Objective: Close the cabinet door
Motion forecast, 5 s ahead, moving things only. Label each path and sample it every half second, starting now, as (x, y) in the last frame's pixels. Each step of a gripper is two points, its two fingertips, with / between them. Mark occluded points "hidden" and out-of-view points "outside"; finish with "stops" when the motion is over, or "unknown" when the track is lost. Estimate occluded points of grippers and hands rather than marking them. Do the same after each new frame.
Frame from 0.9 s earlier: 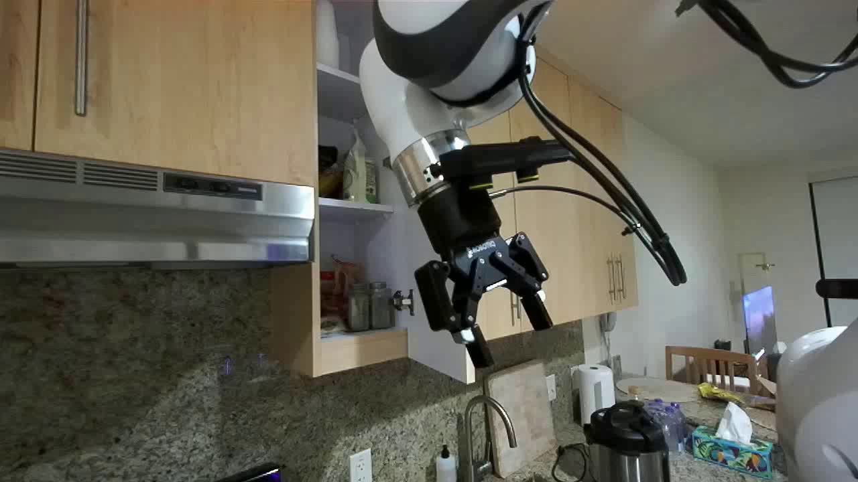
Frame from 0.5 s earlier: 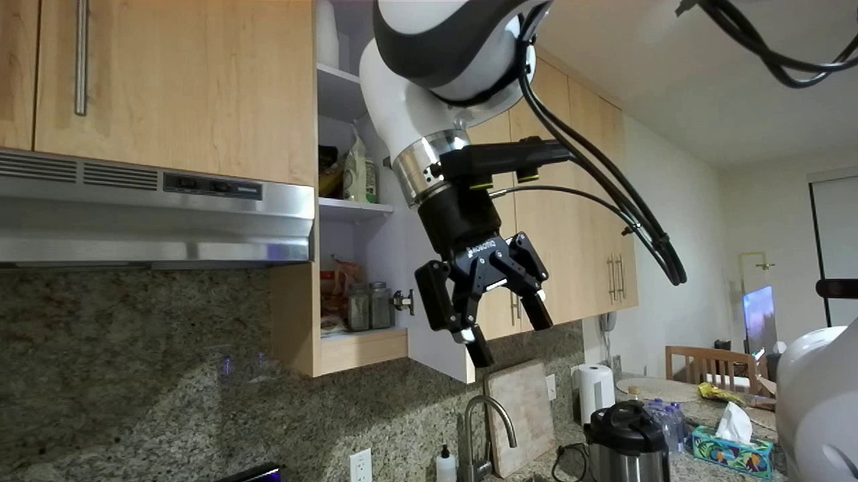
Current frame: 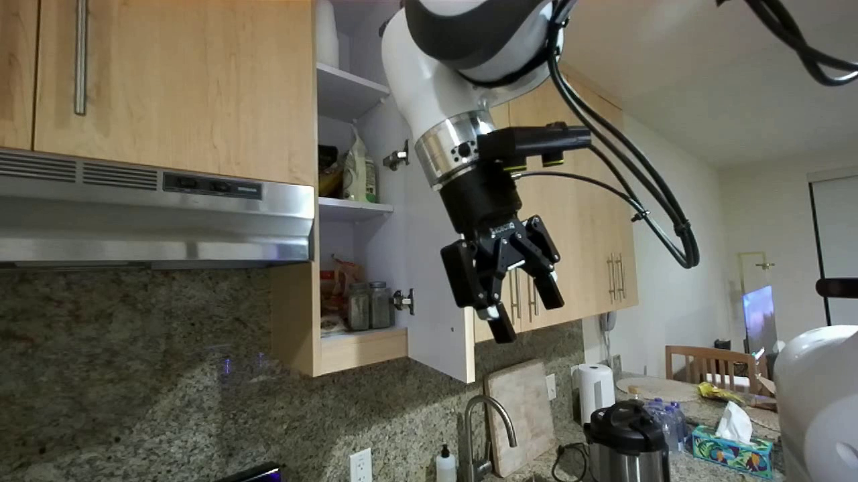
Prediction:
gripper: (555, 308)/(510, 339) (606, 270)/(578, 294) (597, 246)/(559, 258) (596, 246)/(556, 257) (567, 235)/(523, 233) (549, 244)/(506, 240) (543, 250)/(500, 244) (534, 250)/(491, 243) (529, 248)/(487, 240) (515, 247)/(473, 239) (503, 244)/(461, 237)

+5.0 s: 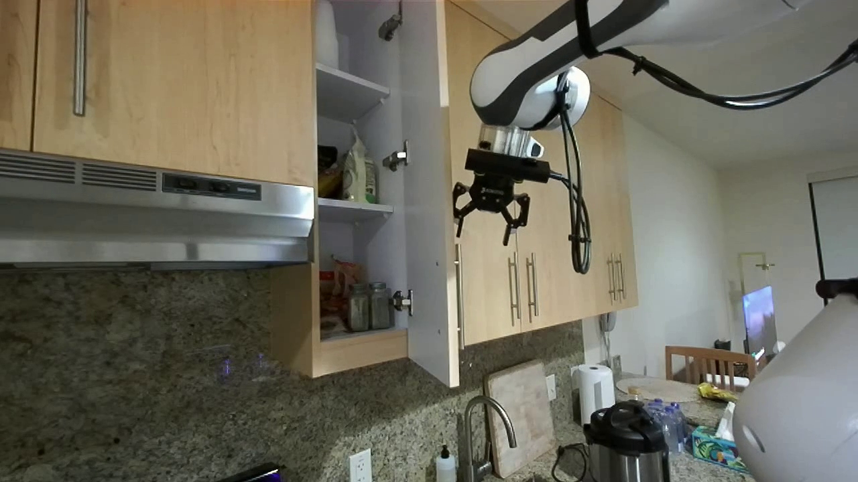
light wood cabinet door: (428, 190) (409, 193) (389, 190) (379, 189) (374, 188) (370, 188) stops
gripper: (503, 244)/(461, 237) (472, 227)/(428, 219) (433, 226)/(389, 217) (406, 217)/(362, 208) (393, 214)/(350, 206) (378, 207)/(334, 198) (378, 207)/(333, 198) (404, 223)/(355, 219) (445, 266)/(393, 272) (496, 304)/(448, 317) (517, 322)/(474, 340)

